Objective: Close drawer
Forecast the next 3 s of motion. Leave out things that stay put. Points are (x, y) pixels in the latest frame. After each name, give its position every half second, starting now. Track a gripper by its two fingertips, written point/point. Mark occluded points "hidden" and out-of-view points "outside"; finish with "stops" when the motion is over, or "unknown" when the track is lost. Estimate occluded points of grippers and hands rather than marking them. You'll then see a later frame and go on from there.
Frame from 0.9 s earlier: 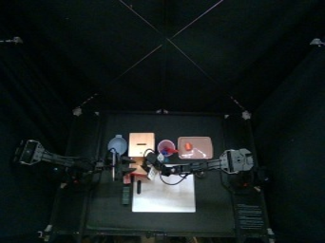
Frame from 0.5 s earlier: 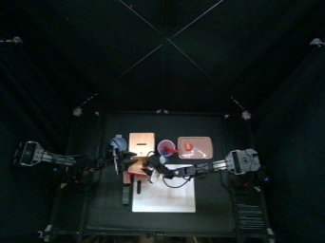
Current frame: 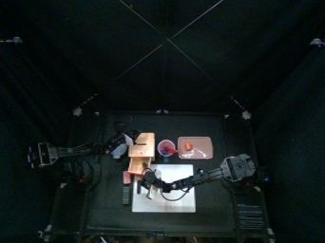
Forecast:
wooden drawer with red front: (140, 167) (140, 167) (140, 167) (140, 165) (141, 161) (141, 156) (141, 153)
left gripper: (141, 131)/(142, 133) (138, 137)/(141, 138) stops
right gripper: (138, 182)/(142, 178) (138, 182)/(140, 179) (138, 179)/(140, 177) (139, 176)/(141, 174) (140, 170)/(142, 169) (140, 165)/(142, 163) (141, 162)/(143, 160)

